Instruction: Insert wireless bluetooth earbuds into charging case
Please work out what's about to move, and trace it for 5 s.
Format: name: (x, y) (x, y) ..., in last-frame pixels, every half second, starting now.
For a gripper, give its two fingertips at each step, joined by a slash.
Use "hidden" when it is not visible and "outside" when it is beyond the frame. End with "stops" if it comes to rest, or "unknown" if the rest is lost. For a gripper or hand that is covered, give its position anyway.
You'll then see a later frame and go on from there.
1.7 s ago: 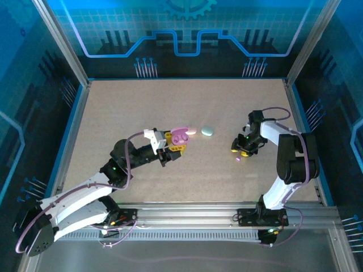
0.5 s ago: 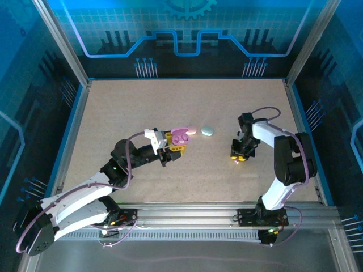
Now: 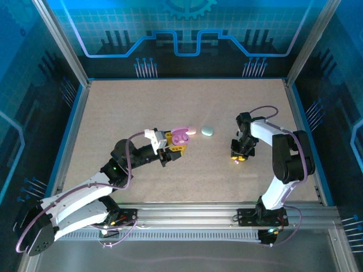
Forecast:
purple charging case: (180, 137) (182, 136) (186, 133) (189, 132) stops
purple earbud: (237, 161) (232, 148) (219, 138) (201, 135) (193, 136) (191, 135) (189, 135) hidden hidden hidden (188, 134)
robot's left gripper: (182, 135)/(185, 143) (183, 136)/(187, 143) (186, 133)/(191, 140) (190, 132)/(194, 139) (191, 132)/(196, 139) stops
robot's right gripper: (235, 158)/(239, 159) (234, 149)/(237, 150) (219, 129)/(221, 130) (201, 130)/(202, 131) (191, 131)/(192, 132) (189, 130)/(191, 131) (186, 129)/(189, 129) (186, 130)/(189, 130) (186, 130)/(190, 131) (188, 128)/(193, 129) (198, 126)/(203, 125)

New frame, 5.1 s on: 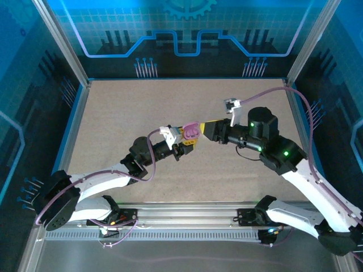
purple charging case: (191, 131) (191, 134) (192, 138) (191, 138) (191, 138) (200, 131) (201, 152) (199, 147) stops
robot's left gripper: (192, 130)/(196, 137) (193, 135)/(197, 142) (192, 134)/(196, 142) (193, 134)/(196, 142) (193, 133)/(196, 141) (186, 129)/(195, 146) (175, 128)/(187, 145) (172, 129)/(186, 145) (169, 128)/(184, 143) (127, 119)/(148, 122) (117, 128)/(137, 129)
robot's right gripper: (202, 124)/(208, 124) (202, 113)/(210, 115) (194, 127)/(202, 128) (193, 137)/(197, 139) (193, 136)/(194, 138) (204, 131)/(205, 132) (203, 151)/(205, 153) (197, 143)/(203, 146) (212, 135)/(222, 139) (249, 134)/(265, 136) (236, 129)/(252, 127)

